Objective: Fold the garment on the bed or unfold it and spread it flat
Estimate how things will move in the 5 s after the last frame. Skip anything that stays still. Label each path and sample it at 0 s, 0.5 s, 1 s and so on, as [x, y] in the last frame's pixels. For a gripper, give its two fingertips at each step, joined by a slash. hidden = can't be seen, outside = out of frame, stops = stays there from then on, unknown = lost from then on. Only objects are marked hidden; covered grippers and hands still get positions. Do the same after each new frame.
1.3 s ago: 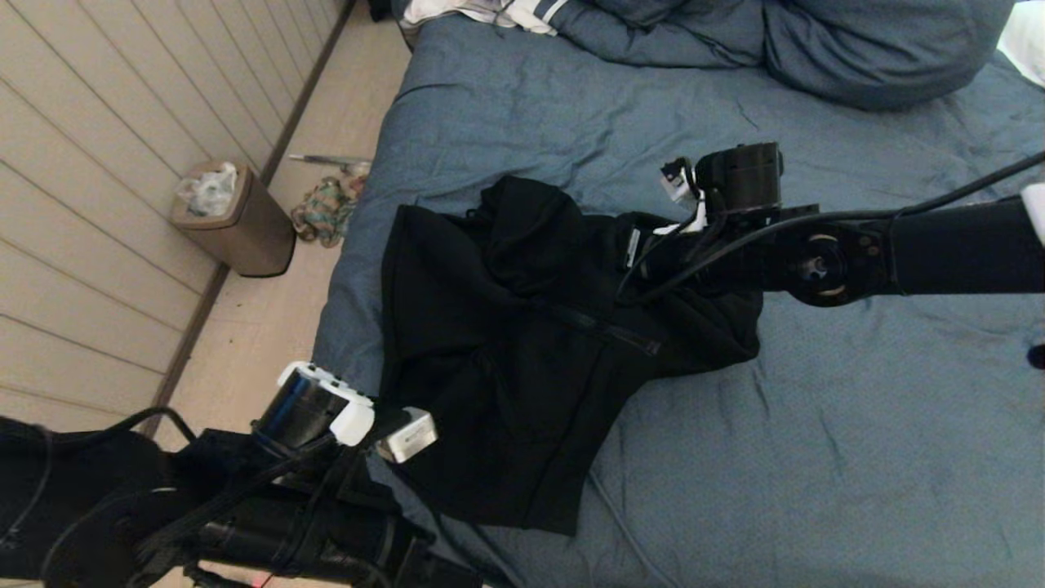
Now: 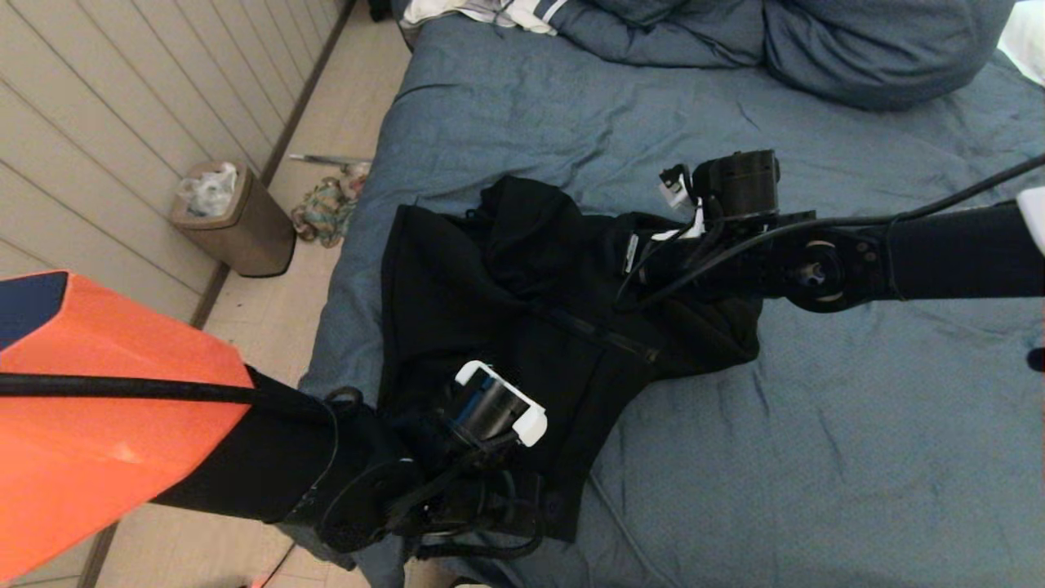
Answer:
black zip hoodie: [539, 340] [539, 340] [539, 340] [539, 339] [546, 326] [551, 342] [555, 377] [563, 397] [570, 417] [588, 430] [582, 431]
robot's left gripper: [485, 493]/[568, 507] [489, 497]/[571, 505] [524, 492]/[566, 496] [534, 485]/[537, 485] [469, 392]/[472, 392] [390, 412]/[393, 412] [364, 515]/[367, 515] [362, 570]/[365, 570] outside outside outside
robot's right gripper: [611, 264]/[613, 265] [610, 267]/[613, 267] [610, 266]/[612, 267] [611, 263]/[613, 264] [624, 245]/[627, 246] [660, 297]/[663, 298] [724, 419]/[727, 419] [756, 492]/[758, 492] [790, 544]/[792, 543] outside [823, 530]/[826, 529]

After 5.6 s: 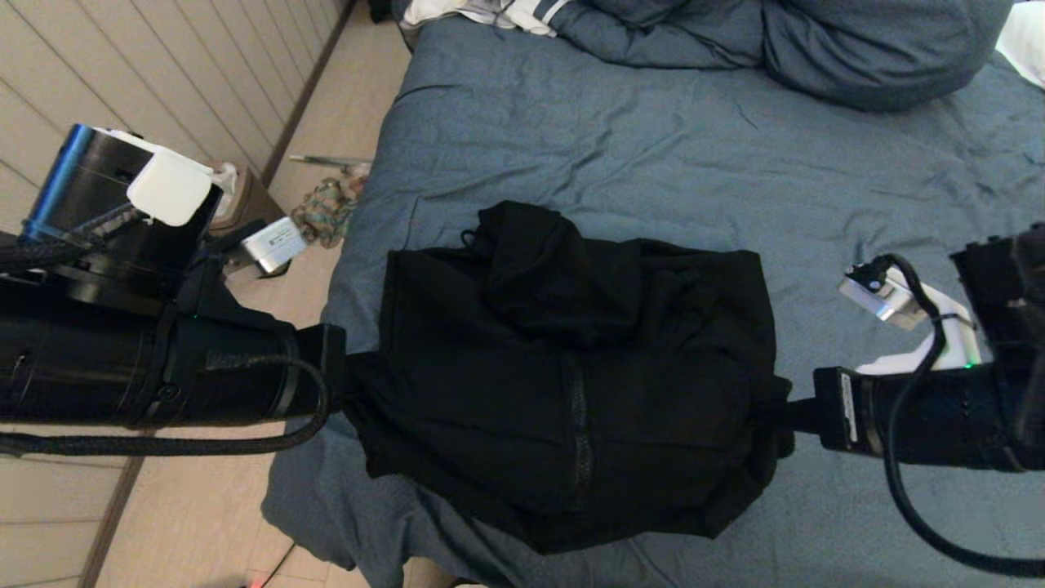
black zip hoodie: [572, 379] [572, 366] [573, 353] [573, 349] stops
robot's left gripper: [379, 385]/[382, 385] [404, 339]/[406, 339] [443, 319]/[445, 318] [456, 307]/[458, 306] [434, 308]/[466, 296] [359, 257]/[418, 226] [380, 378]/[420, 368] [477, 344]/[479, 344] [492, 310]/[493, 310] [529, 316]/[531, 316] [481, 290]/[483, 291]
robot's right gripper: [762, 415]/[765, 415] [761, 395]/[764, 396] [746, 380]/[749, 381] [724, 348]/[729, 350] [706, 333]/[749, 351] [749, 278]/[796, 301] [744, 353]/[747, 353] [734, 354]/[736, 355] [749, 369]/[752, 370] stops

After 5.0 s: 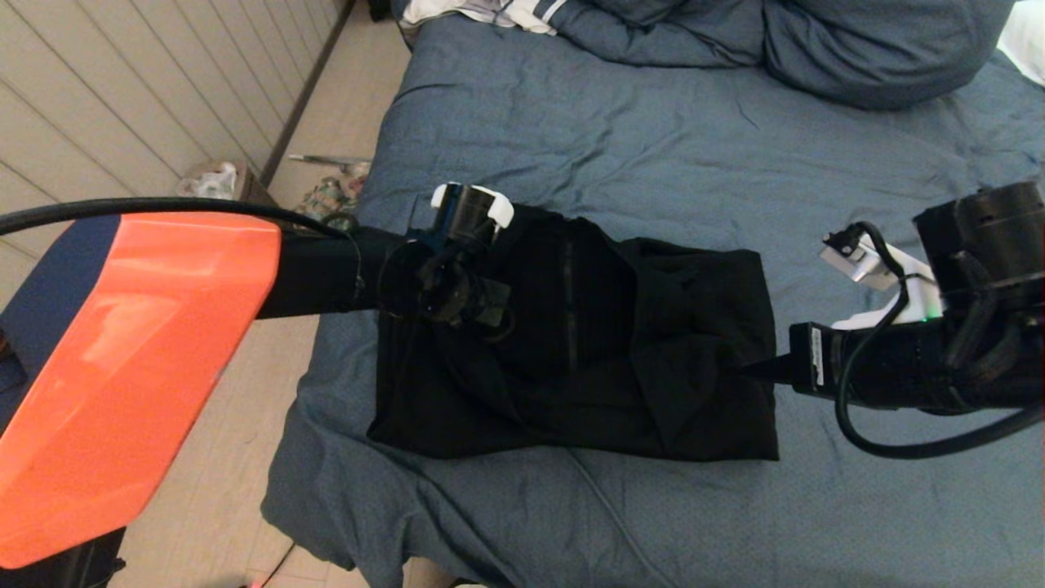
robot's left gripper: [481, 290]/[483, 291] [429, 208]/[431, 208] [397, 203]/[398, 203] [424, 333]/[426, 333] [431, 342]/[433, 342] [434, 362]/[436, 362] [435, 369]/[437, 369] [437, 374]/[439, 374] [439, 378]/[440, 378] [443, 383]/[444, 383] [440, 365]/[442, 365]
robot's right gripper: [754, 371]/[756, 371] [753, 374]/[755, 374] [748, 372]/[750, 372] [718, 422]/[720, 423] [662, 404]/[665, 404] [603, 374]/[606, 373] [592, 334]/[595, 333] [642, 294]/[644, 293] [719, 267]/[722, 267] [754, 253]/[757, 253] [716, 213]/[718, 213]

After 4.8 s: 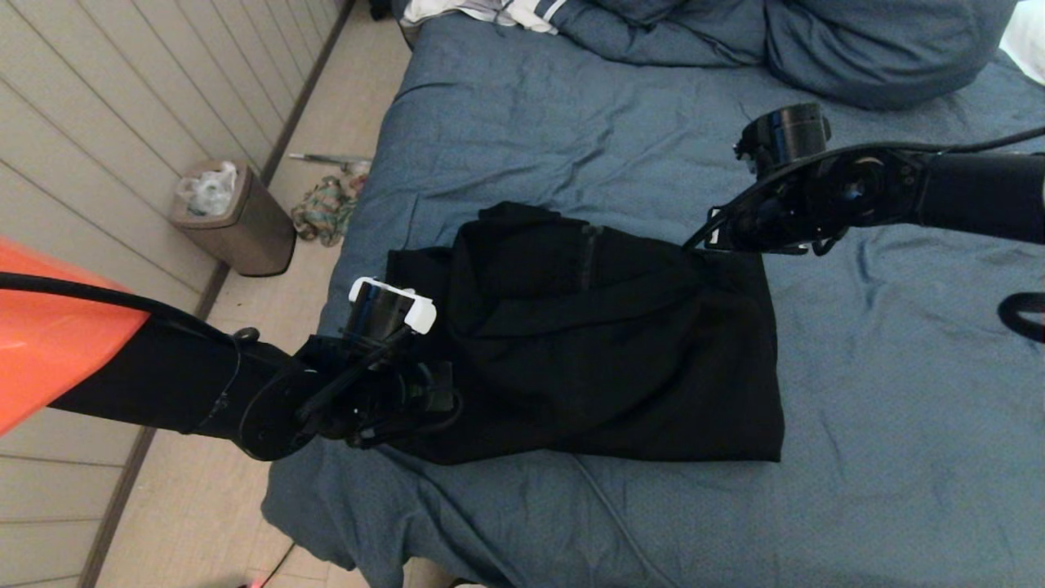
robot's left gripper: [444, 380]/[445, 380] [431, 313]/[432, 313] [494, 282]/[495, 282] [522, 275]/[524, 275] [521, 261]/[522, 261] [568, 336]/[570, 337] [477, 254]/[479, 254] [437, 218]/[438, 218] [414, 200]/[415, 200] [523, 272]/[525, 272] [506, 274]/[555, 278]
robot's right gripper: [737, 236]/[740, 236] [704, 248]/[707, 248] [712, 328]/[714, 329] [703, 361]/[705, 362] [707, 367]/[710, 368] [712, 373]/[714, 374] [710, 386]/[712, 386] stops

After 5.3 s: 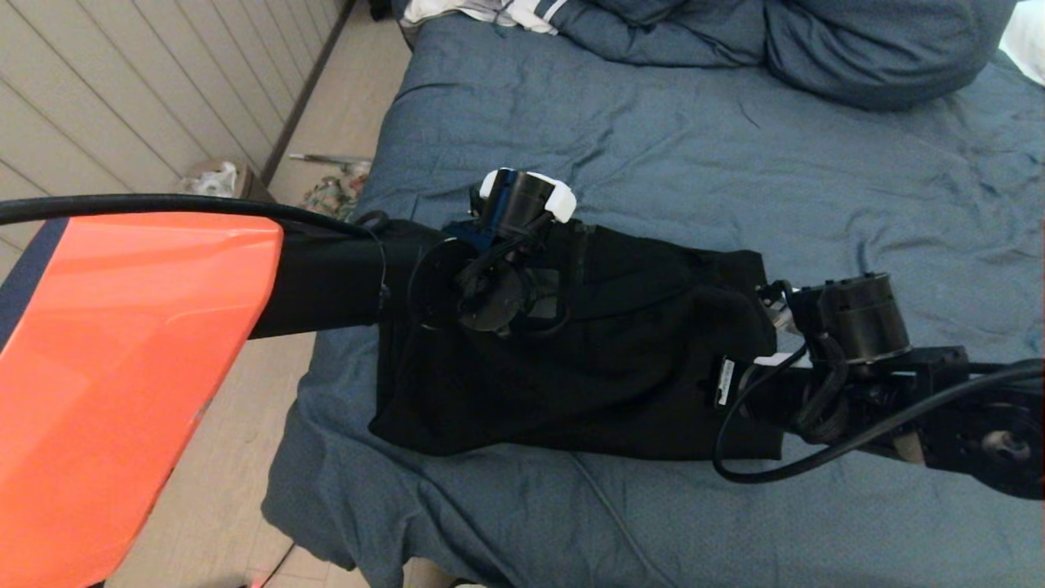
robot's left gripper: [499, 284]/[561, 290] [506, 294]/[551, 299] [525, 301]/[527, 301] [498, 228]/[500, 227] [461, 185]/[462, 185] [482, 221]/[489, 221] [427, 178]/[481, 169] [340, 312]/[410, 299] [306, 356]/[359, 338] [305, 338]/[306, 338] [309, 348]/[311, 347]
robot's right gripper: [710, 384]/[712, 384] [710, 385]/[712, 385] [709, 385]/[711, 385] [710, 384]/[712, 385] [709, 385]/[712, 386] [712, 382]/[715, 383] [715, 379]/[717, 380] [752, 345]/[754, 346] [777, 338]/[780, 339] [772, 334]/[774, 334] [756, 316]/[787, 329]

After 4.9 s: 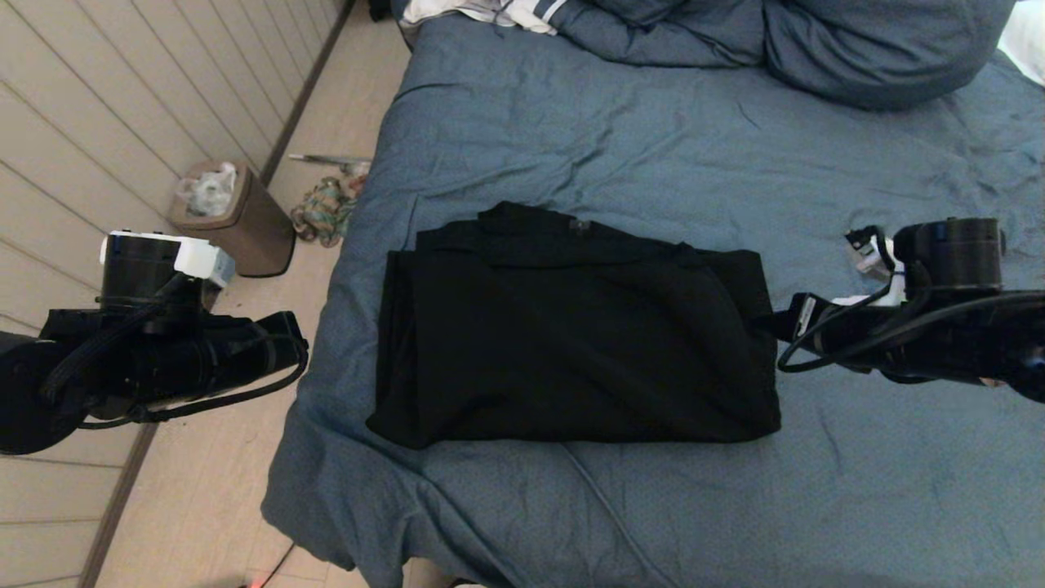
black zip hoodie: [570, 333] [570, 333] [570, 335] [570, 335] [568, 335] [580, 331] [641, 323] [738, 319] [753, 317] [743, 319] [743, 319]
robot's left gripper: [308, 345]/[309, 344] [313, 354]/[315, 354] [321, 362]/[323, 361] [324, 366]/[325, 365] [326, 368]/[328, 367] [339, 377]/[341, 377] [344, 384]/[346, 383] [348, 388]/[350, 387] [436, 328]/[437, 328] [637, 366]/[639, 366] [630, 389]/[632, 390]
robot's right gripper: [761, 322]/[785, 332] [737, 329]/[778, 342] [733, 358]/[780, 364] [717, 364]/[766, 371] [692, 352]/[723, 357] [718, 342]/[722, 343] [794, 315]/[799, 316] [920, 314]/[925, 315] [902, 307]/[907, 309] [874, 305]/[879, 307] [882, 295]/[887, 296]

